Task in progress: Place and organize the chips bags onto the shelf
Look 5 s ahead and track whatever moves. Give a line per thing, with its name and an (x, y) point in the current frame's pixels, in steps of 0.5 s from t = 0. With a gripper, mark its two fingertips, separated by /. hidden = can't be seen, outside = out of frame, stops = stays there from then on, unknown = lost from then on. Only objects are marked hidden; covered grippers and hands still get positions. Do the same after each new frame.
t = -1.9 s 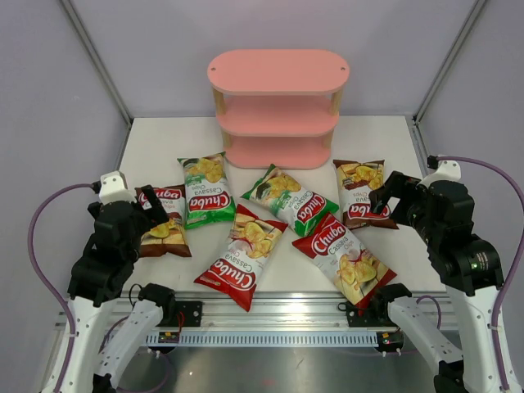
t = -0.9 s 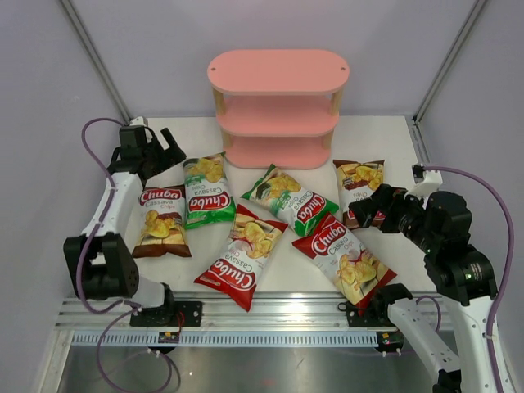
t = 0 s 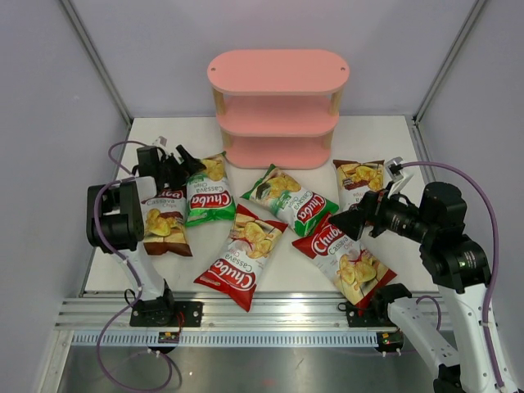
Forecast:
green chips bag: (208, 189) (206, 189) (203, 180) (209, 172) (220, 167) (227, 165) (231, 159) (241, 140) (256, 83) (255, 69) (247, 63)
robot's left gripper: (189, 178)/(204, 166) (196, 170)/(199, 167) (186, 164)/(189, 159) (181, 153)/(181, 148) (199, 152)/(198, 146) (208, 152)/(206, 147) (204, 156)/(201, 143) (170, 169)/(181, 150) (148, 183)/(174, 170) (138, 208)/(170, 200) (135, 213)/(167, 206)
robot's right gripper: (330, 218)/(349, 209) (330, 216)/(349, 206) (315, 202)/(329, 202) (269, 199)/(280, 204) (236, 197)/(245, 198) (238, 190)/(247, 187) (242, 188)/(245, 186) (254, 165)/(258, 164) (266, 106)/(270, 107) (255, 88)/(259, 93) (243, 80)/(247, 85)

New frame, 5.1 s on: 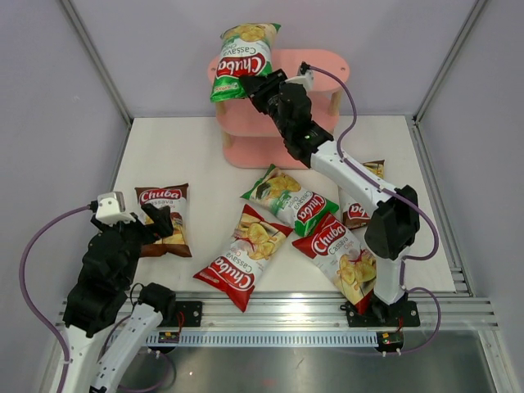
green chips bag: (291, 201) (291, 201) (291, 201) (291, 201) (291, 201) (291, 201) (291, 200) (289, 196) (279, 188) (269, 187) (270, 189)
robot's left gripper: (135, 213)/(167, 206) (134, 213)/(166, 206) (137, 212)/(169, 206) (181, 205)/(206, 195) (224, 205)/(243, 193) (242, 200)/(256, 190) (261, 194)/(269, 185) (267, 183)/(268, 182) (245, 179)/(245, 177) (227, 178)/(226, 177) (231, 187)/(230, 187)
robot's right gripper: (242, 79)/(247, 84) (240, 82)/(253, 98) (249, 80)/(265, 99) (285, 105)/(301, 121) (327, 163)/(346, 169) (308, 214)/(318, 201) (309, 226)/(312, 206) (311, 226)/(316, 206) (313, 197)/(331, 198) (310, 201)/(322, 205) (298, 199)/(301, 197)

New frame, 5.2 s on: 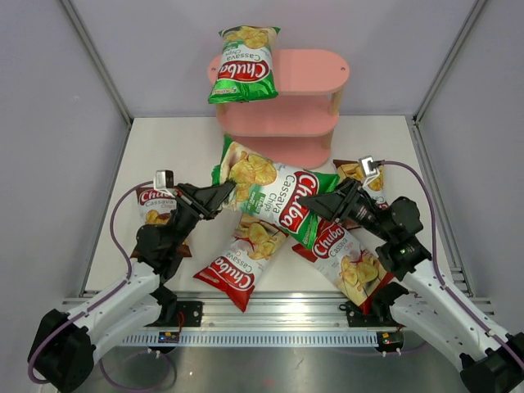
green chips bag: (275, 191) (281, 185) (287, 162) (305, 76) (343, 44) (330, 52) (314, 54) stops
robot's left gripper: (235, 184)/(233, 184) (237, 182)/(235, 181) (198, 199)/(214, 190) (170, 205)/(198, 201) (159, 213)/(190, 214) (158, 218)/(189, 218) (157, 217)/(188, 218) (158, 217)/(188, 217) (160, 217)/(191, 217) (209, 221)/(235, 225) (229, 246)/(252, 249)
robot's right gripper: (299, 199)/(300, 196) (303, 199)/(303, 198) (312, 180)/(313, 179) (330, 77)/(333, 79) (351, 53)/(354, 58) (333, 66)/(336, 71) (314, 65)/(316, 70) (311, 63)/(320, 81) (323, 60)/(334, 85) (355, 95)/(370, 118) (307, 187)/(320, 173)

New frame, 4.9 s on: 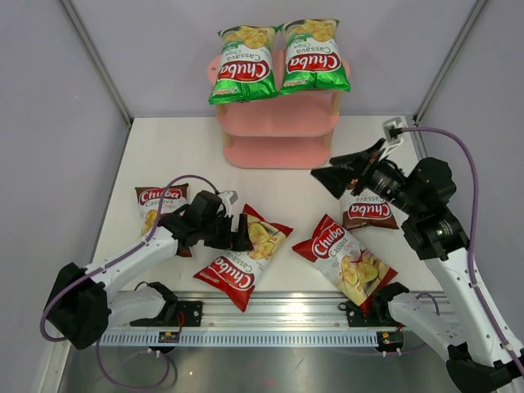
red chips bag: (245, 256) (255, 250) (242, 242) (224, 224) (220, 210) (222, 201) (225, 192) (237, 178) (257, 155) (269, 131) (259, 111)
robot's left gripper: (228, 244)/(252, 247) (244, 244)/(259, 244) (232, 236)/(238, 234) (212, 224)/(215, 220) (209, 212)/(209, 207) (212, 206)/(211, 201) (211, 205)/(209, 199) (202, 222)/(206, 203) (177, 227)/(194, 211) (156, 215)/(185, 212) (136, 225)/(163, 226)
robot's right gripper: (313, 170)/(330, 159) (312, 241)/(311, 217) (299, 224)/(305, 217) (259, 246)/(272, 240) (235, 245)/(249, 234) (224, 232)/(241, 220) (229, 220)/(237, 214) (241, 204)/(245, 202) (265, 178)/(268, 178) (274, 144)/(276, 146) (260, 125)/(263, 128)

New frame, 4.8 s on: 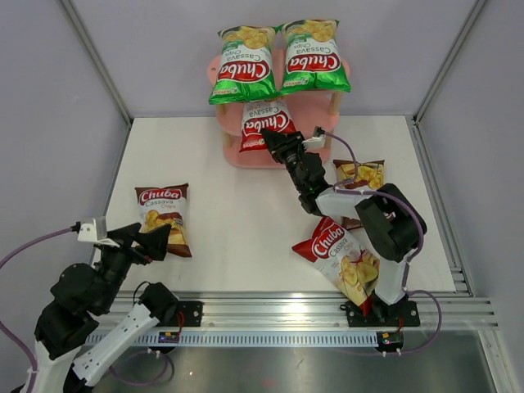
red chips bag: (264, 115) (247, 102) (243, 104) (248, 110) stops
red chips bag: (346, 261) (346, 261) (346, 261) (346, 261) (346, 261) (346, 261) (346, 261) (345, 261) (343, 262) (318, 256) (295, 256)
robot's left gripper: (140, 223)/(168, 223) (136, 226)/(163, 226) (137, 226)/(164, 226) (135, 226)/(162, 225) (138, 224)/(166, 223) (214, 230)/(235, 226) (272, 243)/(289, 239) (308, 249)/(323, 246) (322, 256)/(325, 256) (296, 245)/(297, 246) (275, 250)/(276, 252)
robot's right gripper: (264, 130)/(266, 133) (245, 119)/(248, 122) (237, 119)/(244, 129) (244, 126)/(254, 141) (255, 130)/(265, 145) (293, 157)/(307, 170) (331, 212)/(350, 213) (331, 236)/(350, 231) (331, 240)/(349, 233) (331, 234)/(354, 228) (313, 233)/(335, 217)

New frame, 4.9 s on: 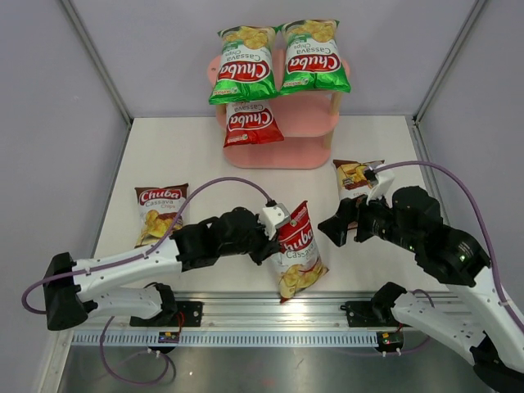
red chips bag: (296, 251) (290, 268) (286, 273) (285, 273) (287, 269) (283, 258) (289, 238) (311, 203) (344, 165) (355, 140) (342, 127)
robot's left gripper: (279, 247)/(280, 248) (273, 256)/(274, 258) (273, 259)/(272, 261) (274, 258)/(274, 260) (274, 245)/(274, 255) (261, 214)/(268, 241) (231, 197)/(253, 224) (176, 191)/(209, 199) (173, 206)/(204, 213) (179, 209)/(209, 217) (183, 209)/(213, 217)
robot's right gripper: (319, 225)/(344, 214) (304, 235)/(316, 206) (290, 263)/(295, 236) (291, 275)/(294, 248) (292, 270)/(295, 251) (289, 259)/(293, 244) (295, 245)/(300, 235) (311, 210)/(319, 206) (361, 166)/(367, 170) (360, 148)/(362, 153) (347, 135)/(349, 140)

